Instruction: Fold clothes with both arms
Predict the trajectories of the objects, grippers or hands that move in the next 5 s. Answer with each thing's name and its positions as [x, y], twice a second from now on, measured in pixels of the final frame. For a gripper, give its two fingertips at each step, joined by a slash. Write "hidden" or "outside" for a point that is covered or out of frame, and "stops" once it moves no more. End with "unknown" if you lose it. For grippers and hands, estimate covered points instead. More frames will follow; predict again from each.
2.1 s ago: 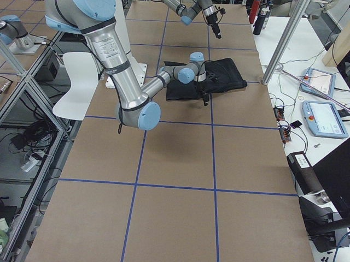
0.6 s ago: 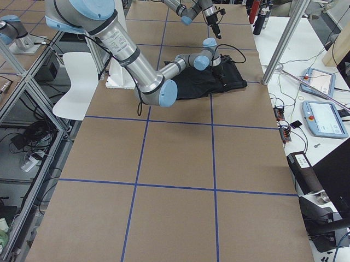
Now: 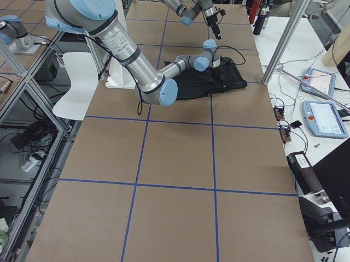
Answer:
robot's left gripper: [217, 38]/[219, 39] [217, 38]/[219, 39] [217, 38]/[219, 39] [218, 38]/[220, 39] [218, 38]/[220, 39] [218, 38]/[220, 38] [208, 35]/[210, 34] [194, 42]/[197, 40] [177, 56]/[181, 56] [167, 61]/[172, 62] [165, 63]/[169, 63]
robot's right gripper: [217, 84]/[224, 89] [217, 85]/[223, 90] [217, 88]/[223, 93] [221, 93]/[227, 98] [226, 99]/[233, 106] [229, 86]/[236, 95] [223, 76]/[227, 86] [212, 69]/[213, 82] [206, 70]/[204, 82] [202, 69]/[199, 81] [201, 69]/[199, 81]

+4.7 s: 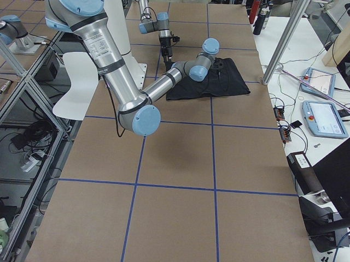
robot's right gripper: [201, 69]/[199, 81] [201, 69]/[198, 81] [200, 69]/[198, 81] [194, 71]/[191, 83] [184, 77]/[180, 87] [177, 82]/[173, 91] [175, 86]/[172, 95] [171, 88]/[169, 98] [171, 90]/[168, 99] stops

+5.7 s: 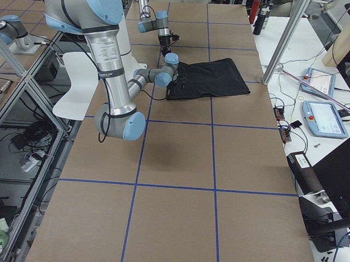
black garment: [205, 80] [205, 80] [204, 79] [200, 78] [191, 77] [191, 77] [190, 76] [195, 76] [200, 76] [202, 76] [204, 77]
robot's left gripper: [168, 63]/[168, 63] [168, 63]/[168, 63] [168, 63]/[168, 63] [165, 58]/[165, 58] [154, 56]/[154, 56] [150, 53]/[150, 53] [164, 46]/[164, 46] [188, 48]/[188, 48] [205, 51]/[205, 51] [211, 55]/[211, 55] [216, 55]/[216, 55]
robot's right gripper: [170, 94]/[169, 99] [170, 96]/[169, 97] [170, 93]/[170, 94] [162, 89]/[162, 89] [148, 79]/[148, 79] [146, 75]/[146, 75] [166, 73]/[166, 73] [188, 72]/[188, 72] [204, 77]/[204, 77] [213, 84]/[212, 85] [216, 86]/[216, 86]

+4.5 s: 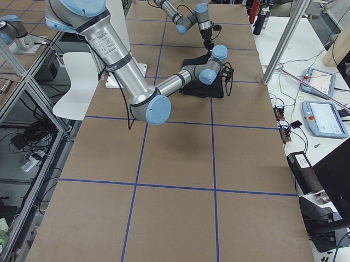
robot's left gripper: [211, 55]/[211, 55] [215, 55]/[216, 55] [222, 53]/[223, 53] [224, 47]/[231, 48] [226, 44]/[233, 45] stops
robot's right gripper: [212, 84]/[212, 84] [216, 86]/[216, 86] [218, 85]/[216, 89] [221, 81]/[216, 91] [215, 73]/[213, 84] [208, 72]/[210, 82] [205, 76]/[209, 84] [207, 79]/[208, 83] [209, 80]/[210, 83] [207, 82]/[208, 85] [207, 84]/[207, 84]

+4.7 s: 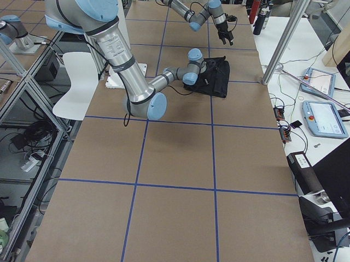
robot's left gripper: [225, 44]/[231, 45] [225, 44]/[231, 45] [225, 44]/[231, 45] [225, 44]/[231, 45] [226, 42]/[232, 43] [229, 25]/[231, 27] [229, 9]/[229, 14] [224, 2]/[221, 9] [218, 4]/[215, 10] outside/[210, 4] outside/[198, 1]
robot's right gripper: [206, 83]/[208, 85] [208, 83]/[208, 83] [214, 81]/[214, 81] [214, 82]/[216, 84] [219, 79]/[222, 89] [230, 83]/[232, 94] [229, 97]/[234, 110] [219, 129]/[225, 145] [207, 153]/[210, 171] [198, 159]/[199, 178] [194, 156]/[193, 175]

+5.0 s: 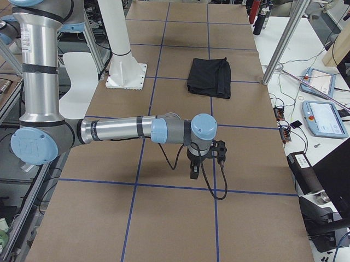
robot's right gripper: [194, 156]/[193, 175] [193, 157]/[191, 175] [189, 159]/[188, 178] [184, 163]/[182, 182] stops

